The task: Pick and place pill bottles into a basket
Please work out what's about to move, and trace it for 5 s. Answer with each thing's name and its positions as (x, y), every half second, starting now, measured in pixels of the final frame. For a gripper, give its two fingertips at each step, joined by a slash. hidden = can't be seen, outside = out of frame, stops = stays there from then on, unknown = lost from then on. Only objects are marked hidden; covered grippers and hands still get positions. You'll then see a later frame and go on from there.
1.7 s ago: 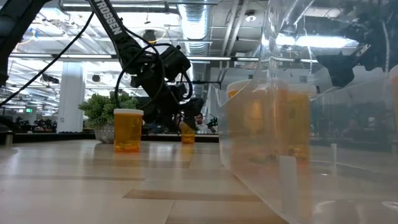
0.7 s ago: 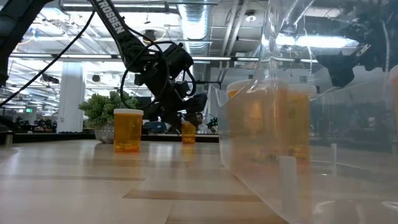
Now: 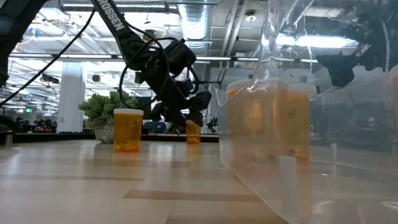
amber pill bottle with white cap: (193, 131) (227, 82) (272, 25) (317, 4) (367, 14) (340, 42) (322, 62) (330, 60) (339, 57) (338, 92) (341, 105)
robot's left gripper: (192, 126)/(202, 124) (224, 91)/(235, 85) (266, 29)/(281, 10) outside (354, 3)/outside (331, 38)/(370, 0) (314, 59)/(342, 37) (334, 38)/(370, 2) (335, 50)/(369, 20) (334, 83)/(367, 67) (337, 90)/(376, 76)

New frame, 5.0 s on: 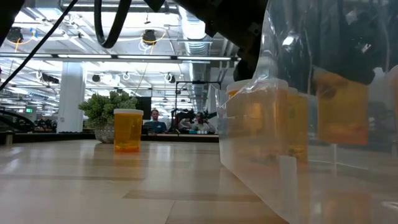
amber pill bottle with white cap: (341, 105) (341, 122) (341, 129) stops
robot's left gripper: (337, 90)/(376, 76) (331, 91)/(380, 72) (295, 47)/(325, 38) (207, 60)/(226, 55) (149, 79)/(168, 69) (117, 91)/(138, 85) (114, 96)/(137, 88) (90, 105)/(104, 97) (95, 137)/(106, 133) (110, 137)/(121, 136) (128, 133)/(141, 131)

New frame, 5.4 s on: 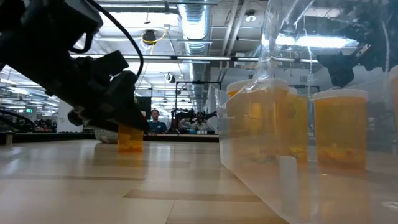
amber pill bottle with white cap: (341, 129) (341, 129) (341, 129) (341, 129) (341, 129) (341, 129) (337, 129) (330, 129) (330, 129) (330, 129) (324, 129)
amber pill bottle with white cap: (131, 131) (140, 122) (177, 69) (211, 10) hidden (344, 28) (331, 63) (309, 122) (317, 123) (311, 121) (305, 123)
clear plastic basket: (320, 118) (320, 118) (320, 118) (320, 118) (320, 118) (320, 118) (318, 117) (315, 114) (315, 114) (313, 114) (311, 113)
amber pill bottle with white cap: (267, 122) (267, 122) (267, 122) (267, 122) (267, 122) (267, 122) (266, 122) (262, 122) (262, 122) (260, 122) (257, 123)
robot's left gripper: (137, 133)/(151, 130) (144, 131)/(153, 130) (194, 79)/(204, 70) outside outside outside (350, 81)/(388, 69) (330, 97)/(365, 94) (341, 101)/(380, 94) (341, 99)/(379, 90) (332, 109)/(364, 103)

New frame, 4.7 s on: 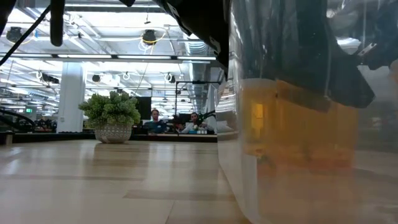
amber pill bottle with white cap: (330, 129) (320, 129) (311, 129) (302, 129) (300, 130) stops
amber pill bottle with white cap: (309, 120) (302, 125) (294, 122) (286, 114) (283, 121) (279, 128) stops
clear plastic basket: (313, 114) (311, 113) (308, 112) (306, 111) (305, 113) stops
amber pill bottle with white cap: (259, 122) (255, 123) (248, 125) (239, 127) (236, 128) (234, 130) stops
amber bottle with red and yellow pills: (396, 121) (393, 124) (388, 125) (381, 127) (373, 128) (365, 130) (361, 130) stops
robot's left gripper: (335, 106)/(369, 101) (330, 111)/(361, 105) (301, 97)/(322, 93) (300, 94)/(322, 88) (287, 112)/(318, 99) (268, 66)/(298, 51) (199, 44)/(207, 21) outside outside outside outside

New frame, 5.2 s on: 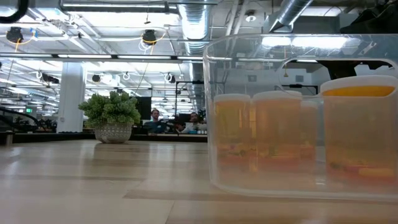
amber bottle with yellow and green pills: hidden hidden (70, 57) hidden (241, 8) (248, 44) (254, 80) (259, 111) (259, 123) (249, 126) (249, 125)
clear plastic basket: (305, 116) (305, 116) (305, 116) (305, 116) (305, 116) (304, 116) (304, 115) (302, 114) (297, 111) (294, 110) (294, 110)
amber pill bottle with white cap: (233, 130) (233, 130) (233, 130) (233, 130) (233, 130) (232, 130) (232, 130) (230, 130) (222, 128) (219, 129) (219, 129)
robot's left gripper: outside outside (148, 47)/(149, 27) outside outside (300, 29)/outside (286, 59)/(315, 33) (292, 99)/(323, 86) (297, 103)/(332, 87) (284, 113)/(326, 97) (322, 28)/outside

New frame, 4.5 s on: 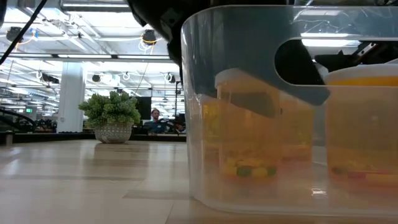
robot's left gripper: (284, 113)/(326, 97) (322, 28)/outside outside outside outside outside outside outside (68, 12)/outside (64, 27)/outside (86, 35)/(57, 17)

